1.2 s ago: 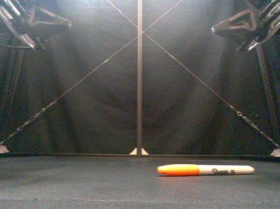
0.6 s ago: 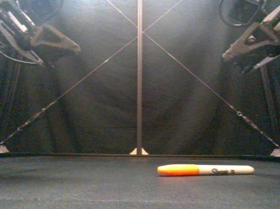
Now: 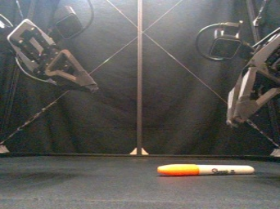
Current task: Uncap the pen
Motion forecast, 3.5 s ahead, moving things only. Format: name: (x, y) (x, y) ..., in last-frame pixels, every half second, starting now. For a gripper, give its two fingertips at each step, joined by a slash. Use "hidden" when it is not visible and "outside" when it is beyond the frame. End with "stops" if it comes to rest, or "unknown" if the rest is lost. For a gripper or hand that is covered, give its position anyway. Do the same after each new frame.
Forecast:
orange-capped Sharpie marker: (205, 170) (205, 170) (200, 169) (185, 155) (141, 103) (136, 88) (136, 82) (136, 82)
robot's left gripper: (87, 83)/(79, 74) (91, 84)/(78, 69) (91, 85)/(78, 70) (101, 86)/(99, 68) (106, 80)/(104, 61) (106, 81)/(105, 63) (106, 84)/(106, 70) (108, 80)/(108, 66)
robot's right gripper: (233, 105)/(221, 116) (228, 139)/(213, 146) (226, 153)/(214, 156) (195, 134)/(192, 136) (158, 96)/(157, 98) (153, 81)/(152, 83) (152, 77)/(151, 80) (151, 77)/(150, 80)

